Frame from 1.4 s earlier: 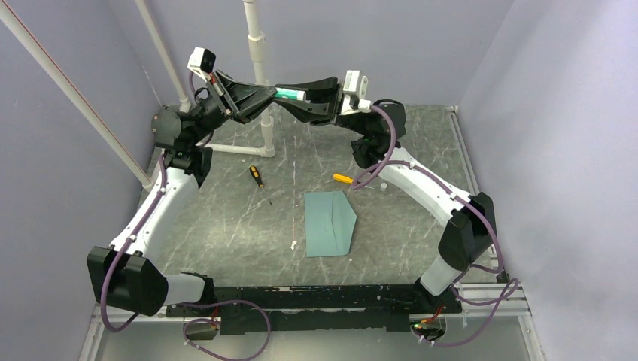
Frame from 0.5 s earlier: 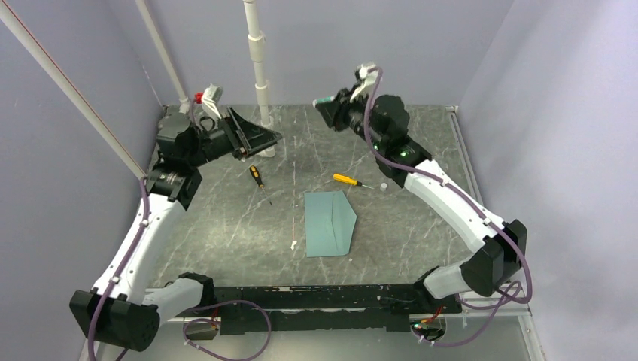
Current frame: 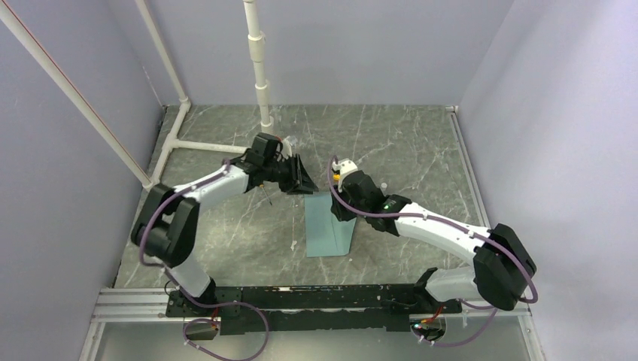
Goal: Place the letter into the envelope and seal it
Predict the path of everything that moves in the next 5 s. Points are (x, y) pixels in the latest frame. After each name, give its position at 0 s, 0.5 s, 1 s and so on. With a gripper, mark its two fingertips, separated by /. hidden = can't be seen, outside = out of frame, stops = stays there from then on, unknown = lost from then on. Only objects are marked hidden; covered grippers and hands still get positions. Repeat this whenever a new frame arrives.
robot's left gripper: (312, 191)/(317, 189) (317, 200)/(318, 200) (315, 206)/(316, 206) stops
robot's right gripper: (333, 209)/(338, 206) (324, 219)/(329, 216) (324, 217)/(329, 214) (323, 225)/(328, 222) (321, 222)/(326, 219) (325, 223)/(330, 220) (323, 222)/(328, 220) (325, 220)/(331, 217) (323, 222)/(328, 219) (326, 218)/(331, 215) (321, 227)/(326, 224)

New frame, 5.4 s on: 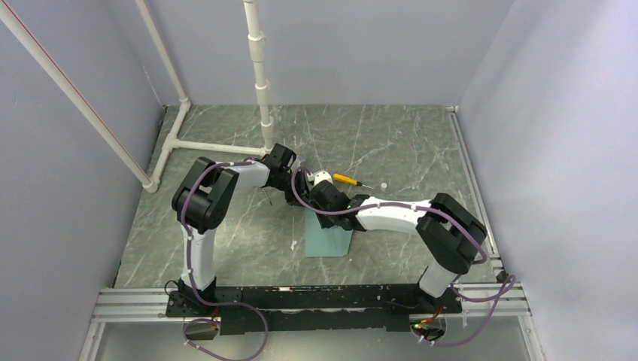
robot's left gripper: (316, 208)/(316, 208) (316, 208)/(316, 208) (315, 208)/(316, 208) (315, 208)/(315, 208) (315, 208)/(315, 208) (315, 208)/(315, 208) (315, 208)/(315, 208) (315, 208)/(315, 208) (315, 207)/(315, 207) (313, 204)/(319, 202) (313, 193)/(320, 192)
robot's right gripper: (322, 218)/(327, 216) (326, 228)/(331, 226) (321, 224)/(327, 221) (324, 220)/(330, 217) (322, 222)/(328, 220) (324, 217)/(330, 214) (325, 226)/(330, 223) (327, 218)/(332, 215) (338, 192)/(344, 191) (366, 202)/(372, 204) (368, 198)/(373, 199)

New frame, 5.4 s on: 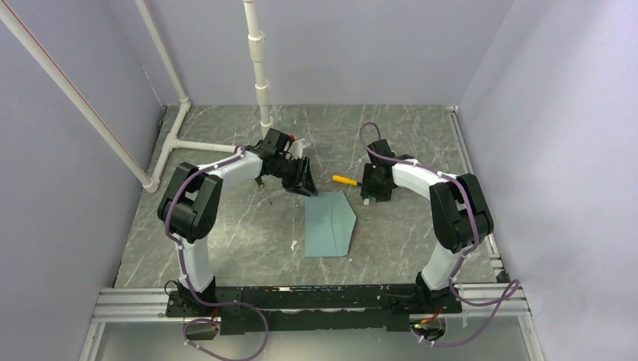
robot's left gripper: (310, 195)/(317, 194) (311, 196)/(314, 196) (313, 205)/(313, 205) stops
robot's right gripper: (365, 197)/(377, 199) (368, 187)/(372, 188) (354, 218)/(355, 218) (338, 215)/(338, 215) (331, 217)/(331, 217) (326, 222)/(327, 222) (323, 222)/(323, 222) (323, 223)/(323, 223) (326, 232)/(326, 232) (329, 238)/(329, 238) (322, 230)/(322, 231)

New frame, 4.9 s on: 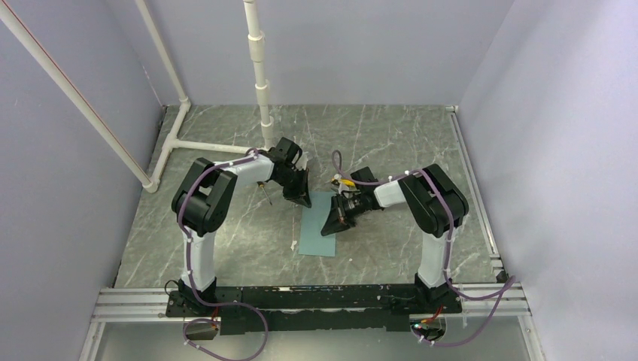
teal envelope: (318, 223) (319, 223) (325, 219) stops
robot's right gripper: (322, 233)/(323, 233) (319, 220)/(319, 220) (323, 214)/(323, 214) (331, 203)/(331, 203) (327, 199)/(328, 199) (328, 205)/(328, 205) (344, 225)/(344, 225) (327, 191)/(328, 191) (323, 200)/(323, 200) (325, 207)/(325, 207) (326, 213)/(326, 213)

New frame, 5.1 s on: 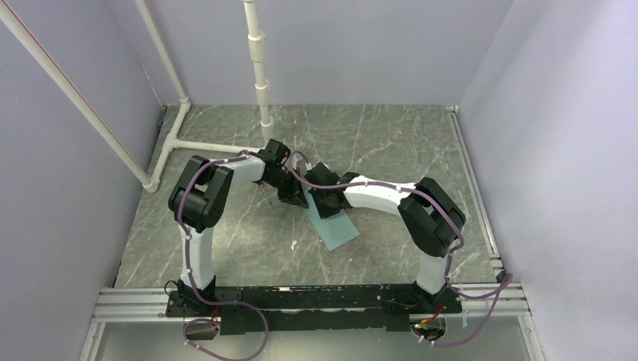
green and white glue stick: hidden hidden hidden (362, 192) hidden hidden hidden (362, 192) (362, 192) (357, 184) (347, 167)
robot's left gripper: (306, 206)/(306, 206) (306, 206)/(306, 206) (306, 206)/(306, 206) (306, 206)/(306, 206) (306, 206)/(306, 206) (306, 206)/(306, 206) (306, 206)/(306, 206) (306, 187)/(310, 185) (286, 150)/(307, 150) (285, 156)/(305, 155) (288, 158)/(307, 156)
robot's right gripper: (324, 216)/(325, 216) (330, 222)/(331, 222) (323, 209)/(324, 209) (327, 213)/(328, 212) (329, 215)/(330, 215) (334, 219)/(335, 219) (345, 225)/(346, 225) (359, 179)/(370, 180) (369, 175)/(386, 180) (361, 185)/(374, 188) (361, 188)/(365, 189)

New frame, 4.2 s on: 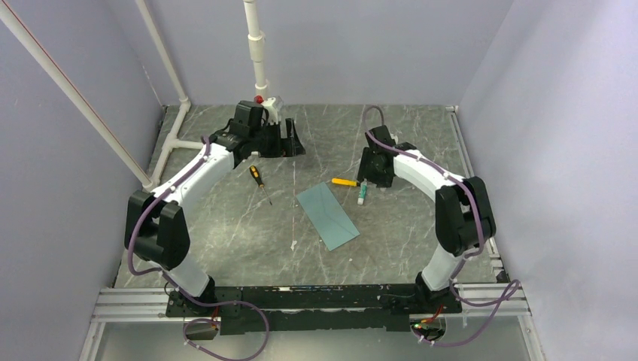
green and white glue stick: (362, 192) (352, 176) (342, 159) (330, 145) (327, 143) (326, 148) (325, 150) (323, 152) (320, 155) (314, 151) (313, 151)
robot's left gripper: (282, 152)/(304, 151) (285, 157)/(305, 155) (297, 156)/(314, 155) (322, 146)/(325, 146) (331, 147)/(332, 147) (330, 154)/(331, 154) (328, 153)/(331, 154) (329, 151)/(330, 152) (326, 154)/(326, 155) (317, 149)/(319, 149) (318, 148)/(320, 149)
robot's right gripper: (362, 181)/(378, 185) (360, 189)/(369, 191) (353, 168)/(357, 169) (327, 138)/(329, 138) (325, 137)/(326, 137) (325, 134)/(333, 137) (327, 139)/(328, 139) (325, 141)/(327, 141) (319, 144)/(321, 140) (313, 131)/(326, 135) (311, 135)/(318, 138)

